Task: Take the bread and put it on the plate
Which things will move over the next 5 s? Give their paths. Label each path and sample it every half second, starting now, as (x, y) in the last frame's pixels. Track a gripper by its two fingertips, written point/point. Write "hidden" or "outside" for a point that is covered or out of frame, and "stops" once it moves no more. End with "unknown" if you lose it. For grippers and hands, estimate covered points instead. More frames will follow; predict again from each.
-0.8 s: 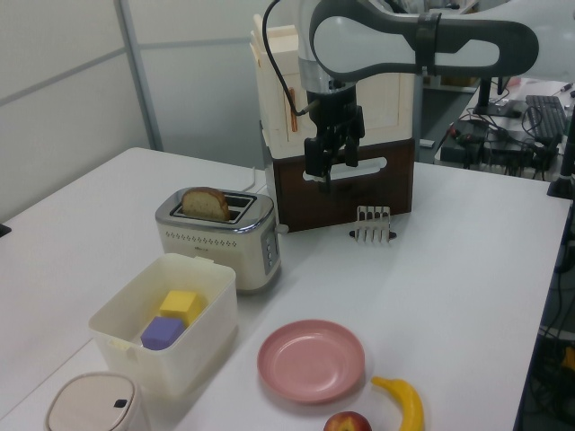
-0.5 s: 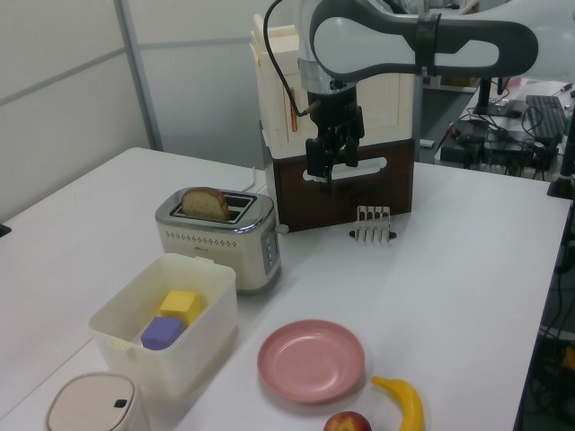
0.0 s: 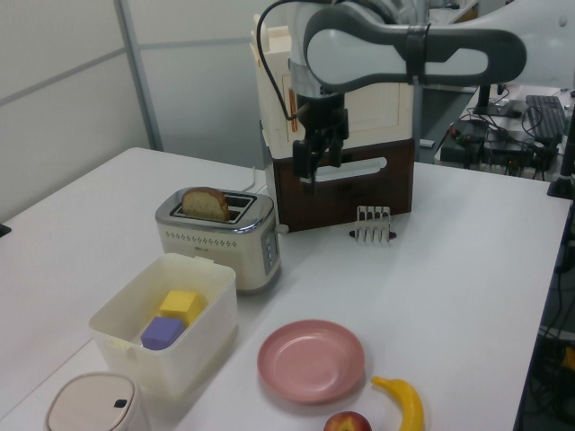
slice of bread: (208, 219) (208, 219) (208, 219) (208, 219) (206, 218) (198, 189) (182, 138) (190, 153) (224, 211) (285, 262) (313, 312)
gripper: (334, 167)/(310, 191) (291, 173)/(267, 196) (262, 192)/(240, 216) (240, 191)/(222, 210) (220, 203)/(214, 209) (208, 179)/(205, 182) (199, 117)/(196, 119) (199, 128)/(196, 130) (228, 185)/(225, 186) (282, 237)/(280, 239) (305, 276)/(305, 278)

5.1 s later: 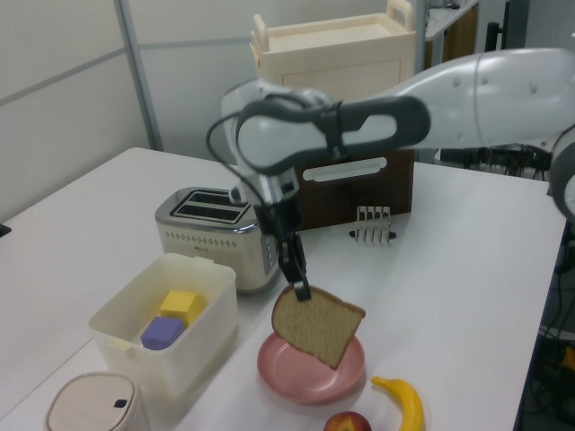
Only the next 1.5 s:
slice of bread: (316, 326) (312, 349) (310, 357) (310, 357)
gripper: (304, 292)/(304, 295) (295, 295)/(292, 313) (287, 257)/(281, 286) (309, 199)/(288, 228)

